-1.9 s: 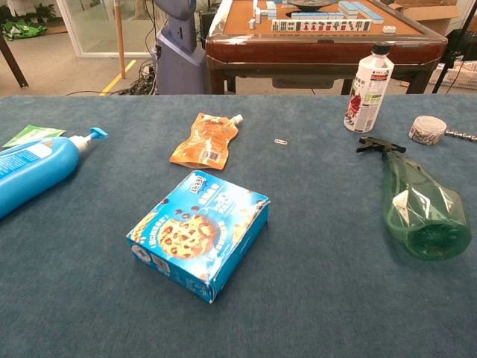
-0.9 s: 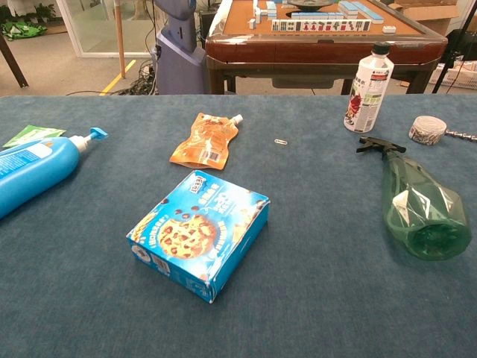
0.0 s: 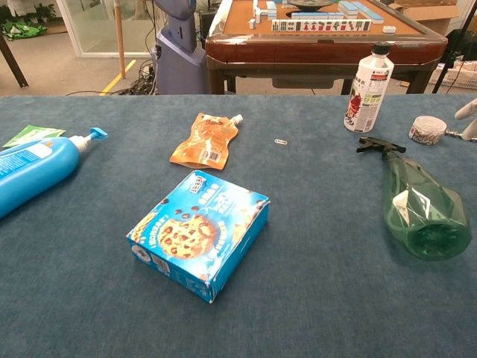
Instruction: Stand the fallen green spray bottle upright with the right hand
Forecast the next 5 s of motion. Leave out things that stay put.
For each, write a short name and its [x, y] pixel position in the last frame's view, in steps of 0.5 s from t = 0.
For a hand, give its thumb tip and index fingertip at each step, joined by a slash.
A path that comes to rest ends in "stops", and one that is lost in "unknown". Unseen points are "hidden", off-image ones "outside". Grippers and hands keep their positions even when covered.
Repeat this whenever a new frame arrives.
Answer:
green spray bottle: [419, 202] [419, 202] [409, 200] [380, 197] [359, 194] [361, 194] [382, 186] [387, 182] [387, 181] [382, 183] [355, 188]
five-fingered robot hand: [476, 142]/[456, 117] [461, 163]/[432, 142] [424, 164]/[399, 146] [375, 148]/[351, 132] [322, 135]/[292, 118] [328, 188]/[294, 178] [375, 192]/[352, 190] [377, 146]/[351, 138] [385, 110]/[354, 111] [373, 120]/[343, 126] [330, 134]/[300, 141]

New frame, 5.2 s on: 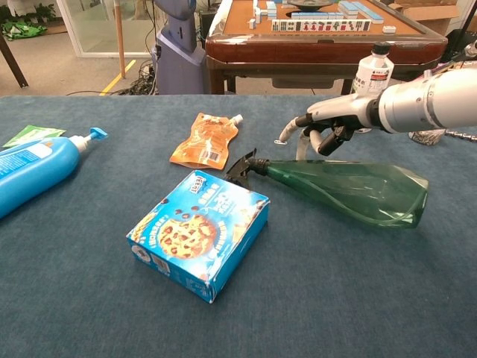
green spray bottle: [342, 189] [337, 188] [336, 194] [339, 184] [344, 165] [340, 160] [340, 160] [340, 160] [341, 160] [320, 150] [320, 122]
blue cookie box: [198, 233] [191, 239] stops
five-fingered robot hand: [313, 133]/[281, 141] [301, 162]/[267, 121] [329, 188]/[287, 126] [362, 193]/[322, 132] [376, 175]/[346, 121] [340, 161]/[304, 103] [305, 173]/[280, 134] [310, 181]/[290, 152] [318, 185]/[296, 159] [306, 167]/[287, 139] [300, 125]/[291, 83]

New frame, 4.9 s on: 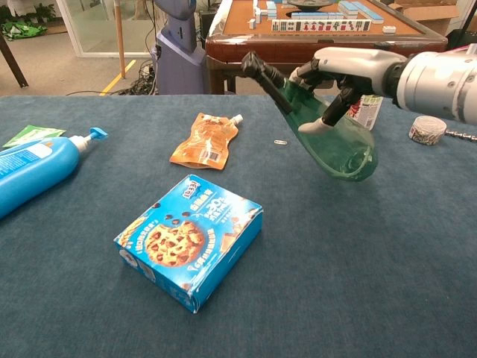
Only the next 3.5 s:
green spray bottle: [320, 125] [316, 107] [319, 110] [321, 115] [319, 114] [316, 113] stops
five-fingered robot hand: [300, 129]/[291, 84] [304, 97]/[292, 78] [315, 105]/[303, 78] [319, 115]/[305, 77] [327, 116]/[317, 48] [348, 130]/[337, 50] [423, 122]/[408, 41] outside

